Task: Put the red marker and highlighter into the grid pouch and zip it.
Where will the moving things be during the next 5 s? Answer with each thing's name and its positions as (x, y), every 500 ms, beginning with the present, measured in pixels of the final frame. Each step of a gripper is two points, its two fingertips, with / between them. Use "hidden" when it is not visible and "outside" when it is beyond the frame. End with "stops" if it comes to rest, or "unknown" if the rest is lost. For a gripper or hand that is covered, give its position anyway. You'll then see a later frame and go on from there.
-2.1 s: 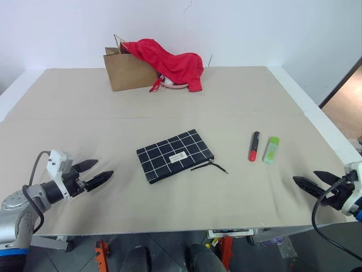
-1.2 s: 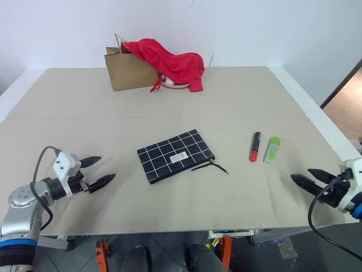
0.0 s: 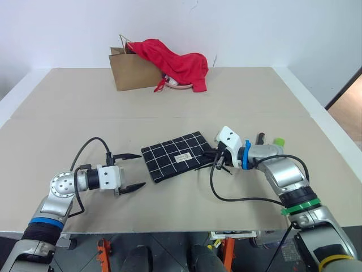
black grid pouch: (180, 157) (180, 157) (179, 154) (179, 148) (182, 142) (182, 138) (183, 139) (182, 139) (181, 138) (184, 139) (187, 140)
left gripper: (142, 156)/(146, 183) (160, 154)/(163, 180) (169, 156)/(172, 173) (172, 156)/(175, 161) (173, 148)/(176, 152) (171, 145)/(175, 149) (171, 146)/(175, 150) (171, 145)/(175, 149) (172, 143)/(175, 148) (173, 142)/(176, 147) (175, 141)/(178, 146)
right gripper: (203, 154)/(205, 151) (202, 150)/(205, 147) (201, 150)/(204, 147) (206, 138)/(212, 134) (215, 120)/(229, 112) (216, 139)/(230, 129) (212, 137)/(221, 131) (207, 139)/(210, 136) (179, 149)/(181, 146) (193, 156)/(198, 149) (240, 146)/(253, 137)

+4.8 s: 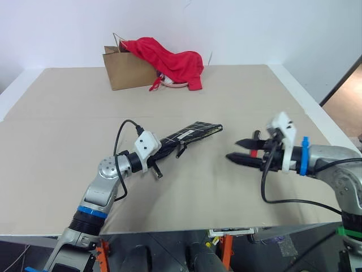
black grid pouch: (185, 139) (189, 140) (189, 140) (188, 139) (188, 140) (188, 140) (189, 141) (191, 142) stops
green highlighter: hidden (272, 149) (272, 149) (272, 150) (264, 132) (255, 114) (244, 135) (239, 141) (230, 142) (205, 149) (205, 141)
left gripper: (173, 142)/(176, 146) (177, 141)/(180, 146) (177, 141)/(180, 146) (177, 142)/(180, 147) (176, 142)/(180, 147) (176, 142)/(179, 147) (177, 143)/(180, 148) (178, 144)/(181, 149) (178, 145)/(181, 150) stops
right gripper: (226, 156)/(235, 143) (261, 131)/(281, 129) (263, 139)/(282, 139) (262, 150)/(277, 149) (255, 135)/(268, 130) (248, 120)/(259, 111) (239, 141)/(244, 129) (235, 147)/(238, 136) (226, 148)/(229, 136) (197, 156)/(198, 144) (202, 159)/(201, 133)

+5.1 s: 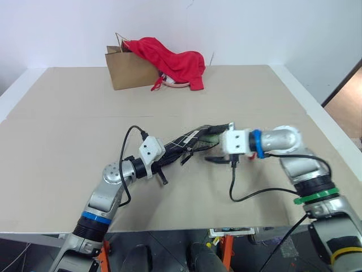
black grid pouch: (191, 144) (193, 142) (194, 144) (195, 146) (195, 144) (196, 144) (195, 144) (192, 143) (191, 144) (193, 139) (196, 131)
green highlighter: (206, 139) (207, 135) (210, 138) (212, 140) (212, 139) (213, 138) (212, 139) (203, 142) (200, 144) (201, 143) (203, 141)
black marker with red cap: (253, 144) (253, 144) (253, 144) (255, 142) (256, 101) (237, 145) (224, 144) (203, 148) (197, 152) (204, 146) (215, 136)
right gripper: (205, 159)/(204, 130) (222, 148)/(225, 129) (237, 149)/(244, 139) (252, 148)/(260, 146) (254, 110)/(263, 101) (239, 151)/(242, 141) (226, 148)/(228, 139) (205, 151)/(205, 143) (202, 155)/(202, 147) (208, 150)/(209, 141) (218, 141)/(219, 130)

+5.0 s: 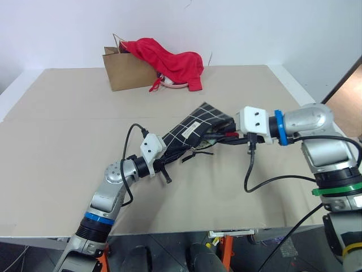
black grid pouch: (196, 131) (193, 136) (193, 142) (193, 148) (195, 145) (195, 143) (193, 141) (193, 140) (193, 139) (196, 138) (200, 139)
black marker with red cap: (215, 136) (226, 126) (214, 139) (203, 152) (201, 147) (202, 143) (199, 138) hidden hidden hidden hidden
left gripper: (183, 146)/(186, 150) (183, 147)/(186, 151) (183, 150)/(186, 155) (183, 154)/(186, 158) (182, 152)/(186, 156) (181, 146)/(185, 151) (182, 144)/(185, 149) stops
right gripper: (218, 141)/(219, 130) (228, 131)/(230, 122) (215, 144)/(216, 131) (201, 157)/(202, 140) (220, 154)/(221, 134) (229, 159)/(233, 142) (193, 162)/(201, 153) (200, 154)/(205, 148) (207, 145)/(210, 142) (234, 136)/(236, 133) (249, 167)/(259, 152)

